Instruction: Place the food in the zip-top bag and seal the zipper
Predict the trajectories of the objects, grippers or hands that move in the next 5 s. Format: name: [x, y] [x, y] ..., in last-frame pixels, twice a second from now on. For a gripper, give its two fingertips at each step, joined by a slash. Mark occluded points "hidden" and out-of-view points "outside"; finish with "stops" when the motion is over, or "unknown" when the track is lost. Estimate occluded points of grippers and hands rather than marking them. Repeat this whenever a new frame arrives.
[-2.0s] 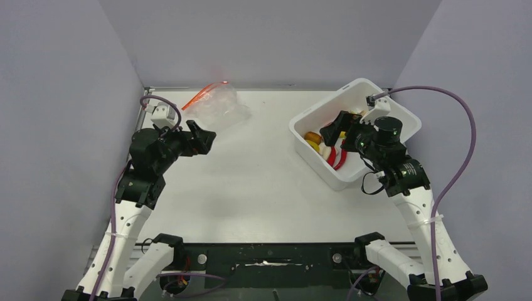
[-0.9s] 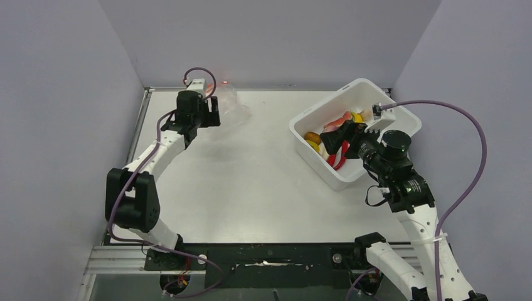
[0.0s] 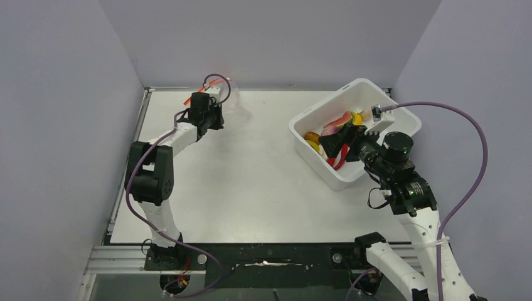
clear zip-top bag with orange zipper: [216, 102] [221, 123] [234, 148] [241, 147] [238, 138] [233, 142] [233, 149] [246, 152] [261, 151] [258, 155] [257, 154]
robot's left gripper: [223, 121]/[223, 121] [224, 124]/[224, 124] [232, 139]/[232, 139] [234, 136]/[234, 136] [233, 132]/[233, 132] [230, 130]/[230, 130] [227, 130]/[228, 129] [213, 136]/[222, 140] [223, 159]/[231, 171] [231, 167]/[236, 181] [234, 171]/[239, 187]
robot's right gripper: [320, 137]/[341, 137] [319, 139]/[340, 140] [293, 147]/[312, 147] [255, 160]/[271, 153] [244, 159]/[259, 150] [236, 161]/[254, 146] [242, 151]/[242, 151] [268, 143]/[268, 143] [276, 141]/[276, 141] [273, 143]/[273, 143] [272, 142]/[272, 142]

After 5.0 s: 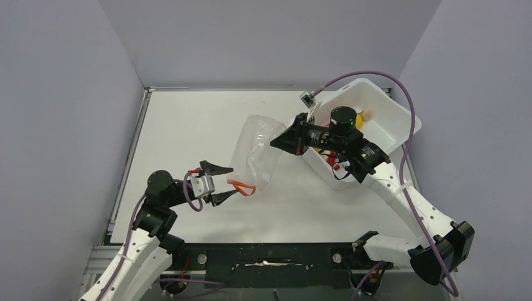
clear zip-top bag with orange zipper: [257, 154] [256, 154] [254, 154] [238, 155] [231, 151] [229, 155] [228, 161] [226, 167] stops
robot's left gripper: [234, 171]/[239, 187] [234, 175]/[234, 175] [228, 163]/[228, 163] [213, 158]/[213, 158] [214, 157]/[214, 157] [218, 160]/[218, 160] [219, 163]/[219, 163] [227, 172]/[227, 172] stops
robot's right gripper: [272, 142]/[272, 142] [269, 143]/[270, 142] [270, 137]/[287, 137] [262, 142]/[284, 140] [249, 147]/[268, 144] [223, 163]/[242, 159] [250, 163]/[257, 163] [248, 167]/[261, 165] [271, 137]/[284, 135] [324, 122]/[335, 124] [326, 123]/[340, 131]

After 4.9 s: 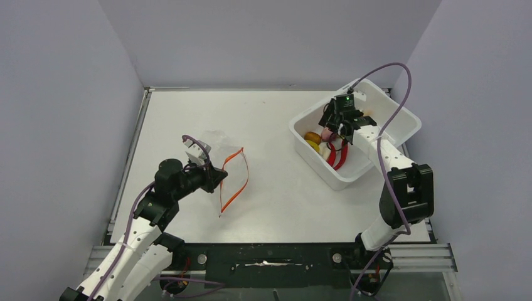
clear zip-top bag with orange zipper: [224, 169] [224, 169] [224, 169] [224, 168] [224, 167] [224, 167] [226, 163] [227, 160] [229, 157] [232, 160] [231, 169]
purple onion: [328, 133] [328, 135] [328, 136] [331, 134] [337, 129] [342, 126] [334, 123] [293, 136] [250, 152] [240, 163] [216, 177]
robot's left gripper: [227, 172]/[227, 172] [227, 172]/[227, 172] [227, 172]/[227, 172] [227, 172]/[227, 172] [226, 172]/[226, 172] [226, 172]/[226, 172] [228, 166]/[228, 166] [230, 158]/[230, 158] stops
robot's right gripper: [326, 123]/[340, 129] [326, 127]/[339, 135] [328, 127]/[337, 133] [330, 126]/[337, 131] [337, 127]/[344, 131] [344, 122]/[352, 125] [335, 121]/[344, 123] [292, 134]/[299, 134] [256, 148]/[262, 148] [251, 153]/[256, 153] [253, 156]/[258, 156]

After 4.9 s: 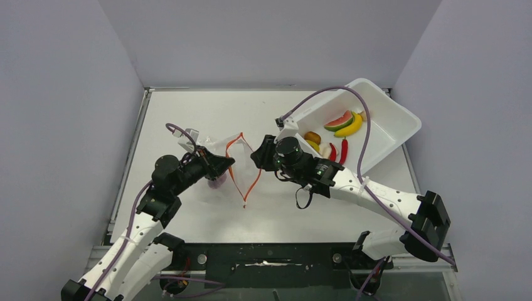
purple onion: [216, 177] [216, 180] [214, 180] [212, 180] [210, 180] [210, 180] [210, 180] [210, 180] [210, 180] [213, 178] [229, 170]
yellow banana: [352, 126] [352, 126] [352, 126] [352, 126] [352, 126] [352, 126] [352, 128] [354, 128] [358, 126] [364, 109] [330, 111]
robot's left gripper: [234, 159]/[234, 159] [233, 161]/[233, 161] [229, 169]/[229, 169] [227, 172]/[227, 172] [225, 172]/[225, 172] [225, 172]/[225, 172] [225, 172]/[225, 172] [225, 172]/[225, 172] [225, 172]/[225, 172] [227, 170]/[227, 170] [229, 156]/[229, 156]
robot's right gripper: [253, 155]/[257, 155] [256, 157]/[268, 155] [300, 133]/[315, 132] [341, 126]/[352, 129] [354, 125]/[362, 130] [352, 125]/[359, 130] [350, 126]/[357, 132] [351, 129]/[356, 133] [358, 125]/[363, 129] [366, 116]/[373, 120] [328, 115]/[335, 116]

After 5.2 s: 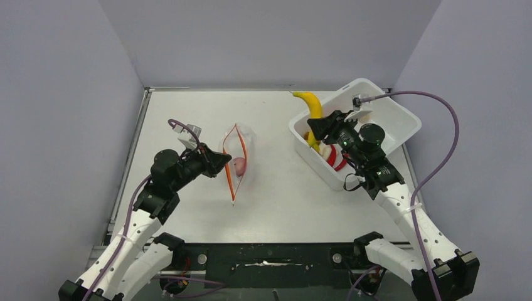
clear zip-top bag with orange zipper: [237, 161] [237, 165] [236, 167] [237, 169] [233, 173] [234, 171] [234, 170] [235, 171] [234, 171] [236, 170] [245, 165]
purple onion: [237, 166] [233, 174] [233, 175] [236, 176] [222, 190] [219, 187] [223, 189] [223, 191] [218, 192] [221, 190] [229, 179]
yellow banana: [313, 115] [271, 128] [248, 142] [235, 145] [238, 149] [243, 160] [250, 158] [249, 160] [233, 184] [236, 183] [244, 177]
robot's left gripper: [230, 155]/[230, 155] [234, 159]/[234, 159] [235, 160]/[235, 160] [237, 160]/[237, 160] [237, 160]/[237, 160] [236, 159]/[236, 159] [236, 159]/[236, 159] [235, 157]/[235, 157] [235, 159]/[235, 159] [236, 158]/[236, 158] [238, 142]/[239, 142]
robot's right gripper: [311, 120]/[317, 119] [272, 135]/[277, 131] [249, 147]/[253, 141] [236, 150]/[240, 144] [239, 154]/[244, 147] [245, 161]/[249, 155] [253, 157]/[258, 152] [254, 155]/[261, 150] [261, 152]/[272, 145] [262, 153]/[272, 149] [266, 150]/[266, 150]

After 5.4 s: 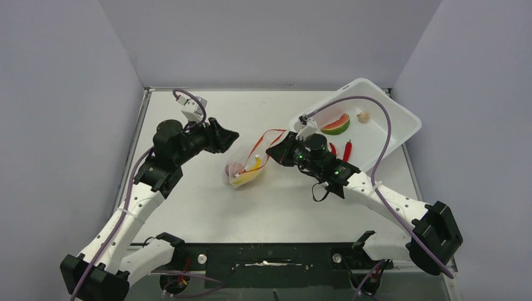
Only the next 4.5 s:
clear zip-top bag with orange zipper: [252, 160] [250, 160] [249, 161] [249, 161] [249, 162] [242, 161] [240, 166] [239, 171] stops
purple onion: [235, 170] [234, 170] [232, 170] [232, 170] [232, 170] [222, 171] stops
yellow banana: [249, 173] [250, 170] [249, 171] [249, 172] [248, 174] [238, 172] [237, 174] [237, 177] stops
robot's left gripper: [229, 131]/[237, 134] [235, 150]/[244, 153] [243, 147]/[251, 152] [248, 150]/[253, 154] [253, 154]/[255, 156] [238, 143]/[238, 143] [235, 153]/[235, 153] [231, 161]/[231, 161] [230, 169]/[230, 169] [230, 170]/[230, 170]
robot's right gripper: [268, 151]/[268, 151] [267, 151]/[267, 151] [268, 151]/[268, 151] [268, 152]/[268, 152] [267, 153]/[267, 153] [274, 164]/[274, 164] [264, 155]/[273, 155] [296, 129]/[311, 130] [327, 123]/[337, 127] [335, 122]/[344, 129]

